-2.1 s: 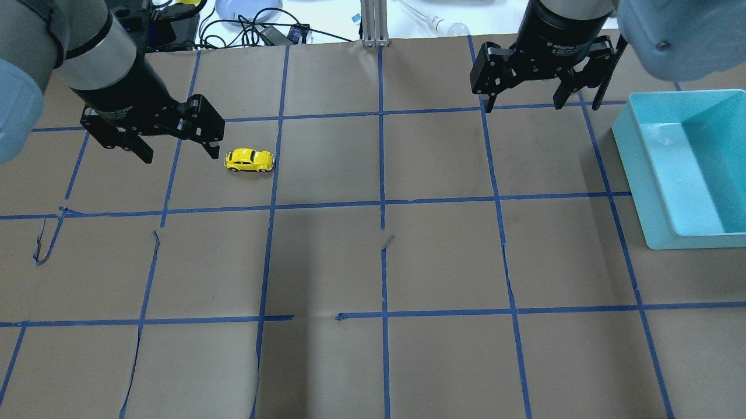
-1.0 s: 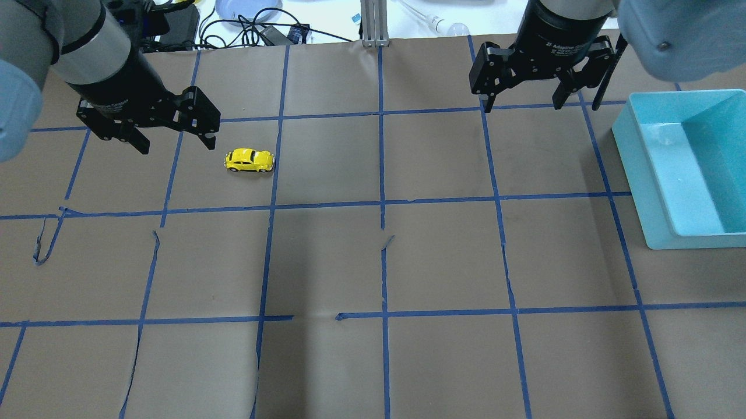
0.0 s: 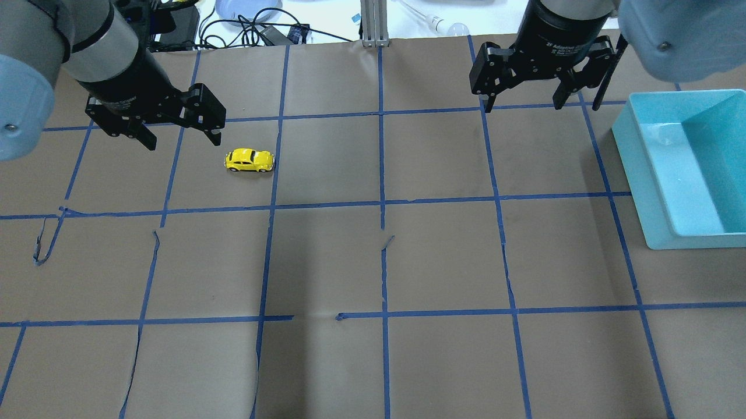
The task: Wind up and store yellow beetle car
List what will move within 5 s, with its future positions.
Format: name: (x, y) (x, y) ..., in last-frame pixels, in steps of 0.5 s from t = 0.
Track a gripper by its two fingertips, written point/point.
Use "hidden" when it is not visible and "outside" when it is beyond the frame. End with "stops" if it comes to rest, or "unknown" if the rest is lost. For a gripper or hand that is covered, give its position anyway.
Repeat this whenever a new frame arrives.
robot's left gripper: (158, 145)/(216, 140) (162, 149)/(220, 144) (163, 154)/(221, 148) (168, 152)/(222, 131) (192, 145)/(226, 108) (214, 157)/(235, 120) (232, 165)/(245, 130) (231, 172)/(242, 140) (235, 177)/(244, 146) (240, 176)/(247, 148) (245, 170)/(249, 153)

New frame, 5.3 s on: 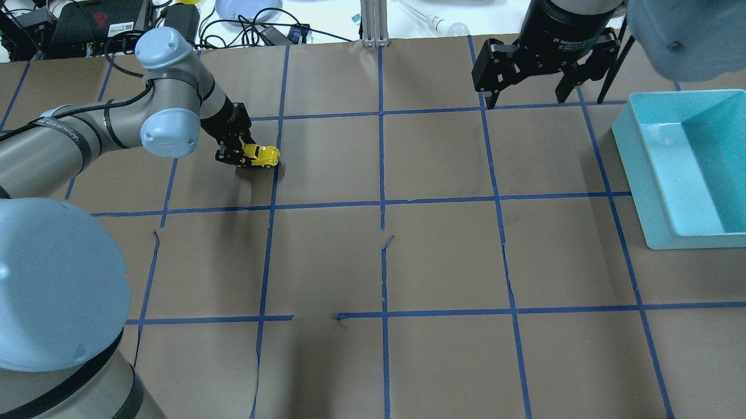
yellow beetle toy car: (256, 156) (274, 155) (292, 154) (294, 156) (287, 156) (274, 157) (260, 159) (249, 161) (238, 163) (232, 164) (251, 164)
robot's left gripper: (250, 163)/(254, 147) (279, 156)/(281, 140) (291, 161)/(293, 146) (291, 164)/(292, 149) (283, 164)/(284, 149) (268, 165)/(270, 150) (256, 166)/(258, 151) (246, 169)/(248, 153) (231, 172)/(234, 157) (226, 172)/(229, 156) (224, 167)/(230, 144)

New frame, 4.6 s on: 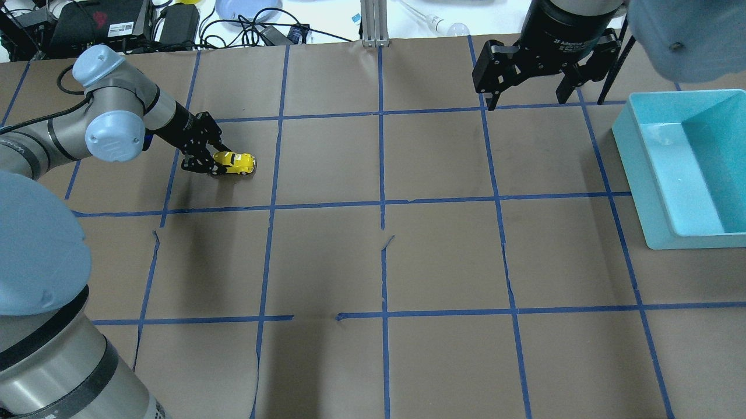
yellow beetle toy car: (232, 164) (254, 164) (299, 165) (330, 166) stops
robot's left gripper: (226, 171)/(230, 156) (224, 165)/(229, 141) (195, 142)/(206, 116) (129, 124)/(163, 94) (92, 120)/(139, 92) (81, 107)/(136, 86) (107, 99)/(165, 87) (104, 108)/(161, 100) (89, 111)/(146, 102) (93, 123)/(149, 114) (93, 127)/(149, 118)
robot's right gripper: (492, 104)/(557, 98) (492, 105)/(557, 98) (492, 104)/(558, 98) (493, 105)/(558, 98) (493, 105)/(559, 98) (493, 105)/(559, 98) (479, 105)/(541, 94) (395, 118)/(441, 98) (333, 155)/(360, 123) (329, 169)/(328, 132) (341, 177)/(334, 143)

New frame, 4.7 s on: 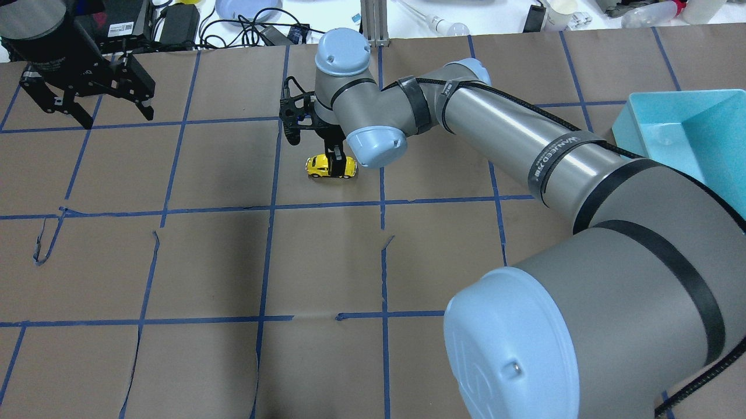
yellow beetle toy car: (331, 166) (330, 165) (333, 155) (396, 141) (506, 138) (615, 135) (685, 151) (690, 171) (686, 181) stops
robot's left gripper: (94, 126)/(150, 117) (95, 127)/(151, 117) (100, 127)/(156, 118) (102, 129)/(158, 119) (107, 128)/(162, 119) (111, 125)/(168, 117) (130, 127)/(188, 122) (143, 138)/(200, 134) (145, 147)/(202, 144) stops
robot's right gripper: (334, 171)/(327, 136) (344, 178)/(336, 147) (343, 166)/(339, 148) (400, 130)/(399, 110) (518, 113)/(522, 93) (643, 124)/(646, 103) (721, 161)/(718, 140) (710, 183)/(705, 163) (737, 180)/(730, 139) (731, 153)/(740, 108) (649, 145)/(688, 106)

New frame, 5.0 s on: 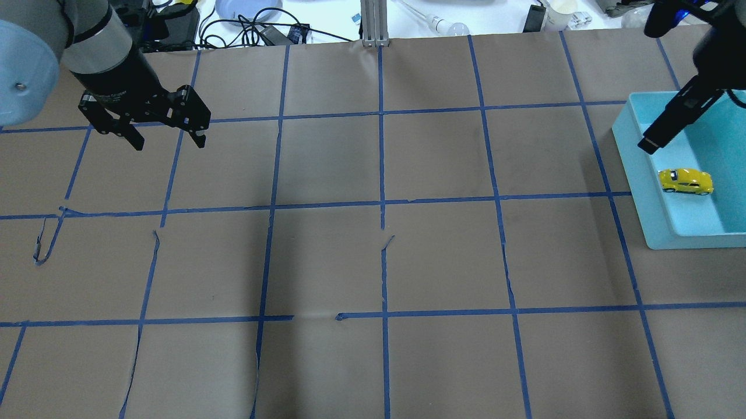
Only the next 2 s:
robot's right gripper: (652, 145)/(689, 106) (538, 136)/(598, 112) (495, 123)/(564, 113) (491, 112)/(558, 104) (490, 115)/(557, 114)

